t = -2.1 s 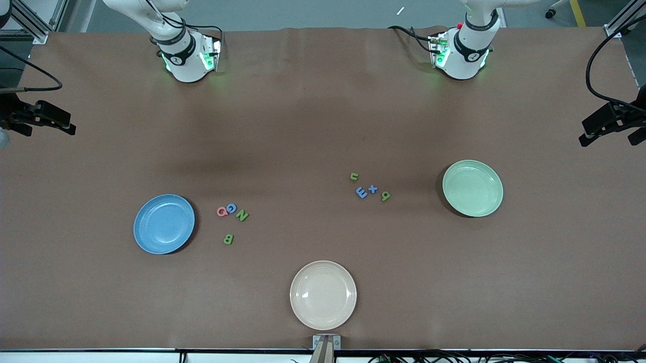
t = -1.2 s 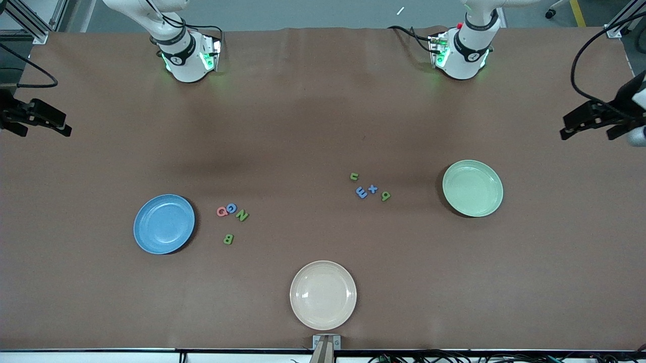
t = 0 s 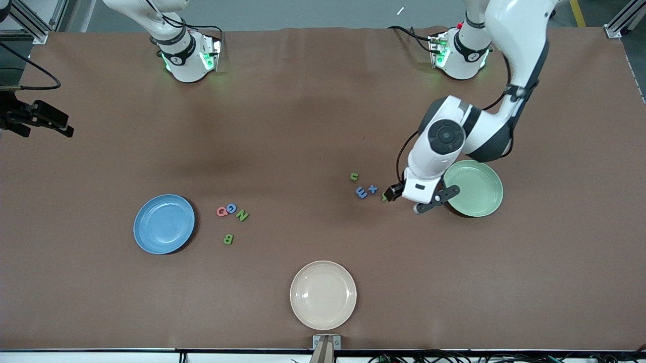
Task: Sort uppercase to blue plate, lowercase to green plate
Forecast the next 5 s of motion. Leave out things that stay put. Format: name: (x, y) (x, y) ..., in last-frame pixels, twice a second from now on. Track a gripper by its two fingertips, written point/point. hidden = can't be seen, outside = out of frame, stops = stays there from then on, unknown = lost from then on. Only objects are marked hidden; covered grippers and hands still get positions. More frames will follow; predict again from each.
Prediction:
robot's left gripper: (393, 198)/(417, 185) (375, 211)/(396, 196) (377, 208)/(394, 194) (378, 204)/(394, 192) (379, 203)/(391, 193) (380, 201)/(388, 196) (398, 200)/(407, 195) (453, 183)/(463, 180) (469, 176)/(479, 174) stops
robot's right gripper: (32, 134)/(72, 134) (33, 133)/(72, 133) (35, 132)/(74, 133) (38, 133)/(76, 133) (35, 128)/(73, 129) (44, 152)/(81, 153) (61, 183)/(95, 185) (90, 199)/(121, 205) (123, 204)/(149, 219) (168, 201)/(182, 225) (190, 200)/(198, 226)

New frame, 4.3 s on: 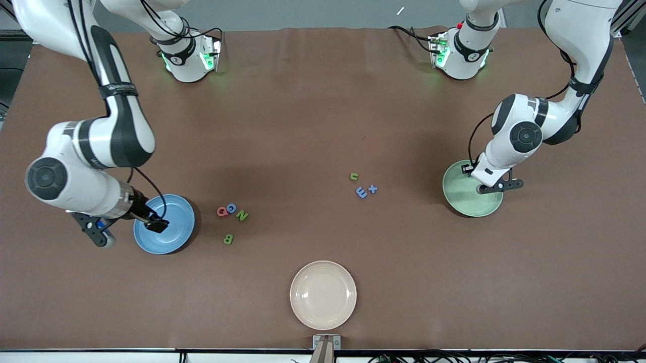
red letter Q: (222, 211) (222, 211) (222, 211) (222, 211) (222, 211) (222, 211) (222, 211) (220, 211) (215, 211) (204, 211) (174, 212)
robot's left gripper: (470, 175)/(479, 173) (468, 176)/(477, 174) (457, 178)/(478, 175) (424, 187)/(446, 176) (378, 190)/(394, 172) (372, 199)/(383, 181) (368, 199)/(380, 182) (370, 196)/(380, 182) (372, 194)/(376, 188) (377, 194)/(381, 188) (402, 196)/(407, 191)
robot's right gripper: (146, 202)/(165, 224) (182, 200)/(192, 225) (203, 201)/(208, 227) (211, 201)/(216, 226) (215, 201)/(220, 226) (219, 200)/(224, 223) (220, 202)/(224, 222) (222, 204)/(225, 220) (223, 208)/(225, 217) (203, 207)/(206, 217) (166, 207)/(171, 216)

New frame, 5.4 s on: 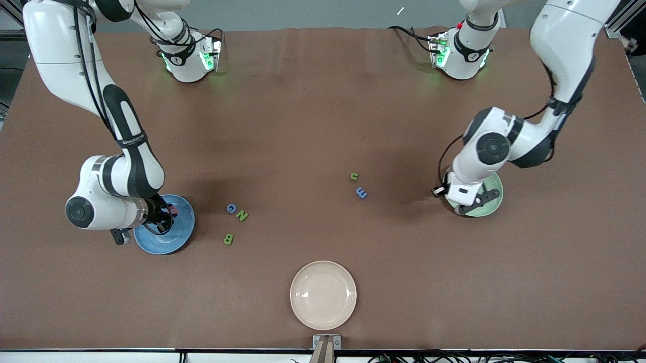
robot's left gripper: (440, 194)/(447, 191) (483, 191)/(491, 190) (486, 190)/(494, 190) (482, 190)/(490, 189) (473, 195)/(495, 194) (434, 197)/(462, 197) (379, 199)/(401, 186) (356, 206)/(375, 190) (353, 204)/(371, 188) (354, 201)/(368, 188) (355, 197)/(365, 187)
robot's right gripper: (171, 207)/(175, 215) (174, 203)/(179, 215) (169, 201)/(181, 224) (201, 201)/(216, 222) (218, 201)/(234, 221) (216, 200)/(232, 218) (219, 198)/(235, 216) (223, 197)/(238, 214) (225, 202)/(235, 213) (224, 204)/(230, 211) (185, 206)/(191, 213)

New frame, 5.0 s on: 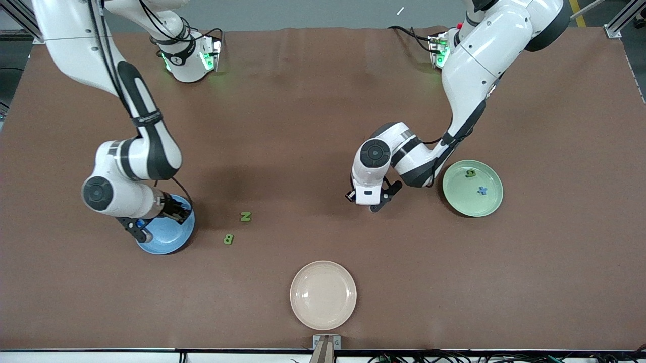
robot's left gripper: (356, 196)/(365, 187) (358, 194)/(363, 189) (379, 195)/(385, 191) (433, 189)/(440, 186) (458, 186)/(466, 185) (456, 184)/(464, 183) (454, 183)/(463, 182) (437, 184)/(463, 181) (390, 180)/(414, 170) (360, 184)/(376, 165) (350, 185)/(362, 164)
robot's right gripper: (181, 206)/(188, 213) (155, 206)/(162, 211) (161, 207)/(168, 212) (161, 206)/(168, 211) (155, 202)/(172, 216) (180, 200)/(200, 216) (208, 210)/(233, 216) (221, 213)/(247, 216) (235, 213)/(258, 217) (240, 214)/(255, 217) (243, 216)/(252, 218)

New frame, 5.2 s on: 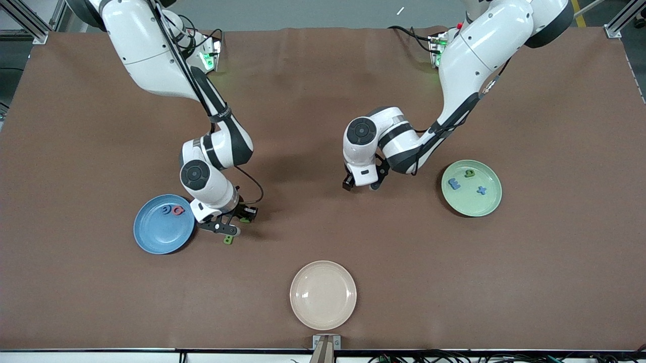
green letter N: (245, 217) (222, 221) hidden hidden hidden hidden (186, 220) hidden hidden hidden hidden
robot's left gripper: (350, 185)/(361, 166) (349, 184)/(357, 170) (350, 181)/(354, 176) (360, 190)/(365, 184) (409, 196)/(415, 192) (458, 195)/(465, 192) (467, 195)/(474, 193) (465, 197)/(473, 195) (462, 199)/(478, 194) (467, 203)/(493, 195) (470, 207)/(497, 198)
robot's right gripper: (242, 216)/(252, 218) (217, 216)/(227, 219) (174, 221)/(184, 223) (179, 220)/(188, 222) (180, 219)/(189, 221) (174, 218)/(192, 222) (177, 222)/(202, 229) (199, 229)/(223, 238) (207, 238)/(230, 246) (216, 241)/(237, 248) (220, 242)/(237, 247)

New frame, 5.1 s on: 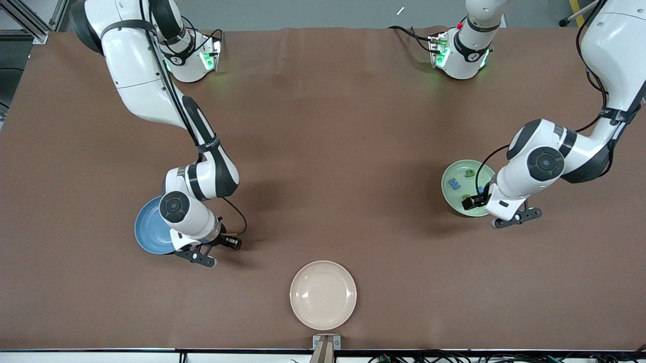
green letter B: hidden hidden hidden hidden (187, 235) (170, 230) (172, 225) stops
robot's left gripper: (469, 207)/(496, 199) (468, 204)/(494, 199) (459, 203)/(486, 197) (465, 206)/(493, 200) (470, 206)/(497, 201) (478, 199)/(506, 196) (499, 174)/(532, 172) (527, 148)/(564, 145) (568, 122)/(611, 120) (571, 116)/(615, 114) (573, 118)/(617, 117)
robot's right gripper: (222, 242)/(237, 247) (224, 241)/(237, 245) (226, 239)/(233, 242) (214, 236)/(222, 239) (177, 237)/(185, 239) (167, 232)/(175, 233) (168, 227)/(176, 228) (168, 224)/(176, 225) (157, 225)/(178, 229) (140, 219)/(168, 223) (108, 190)/(139, 193)

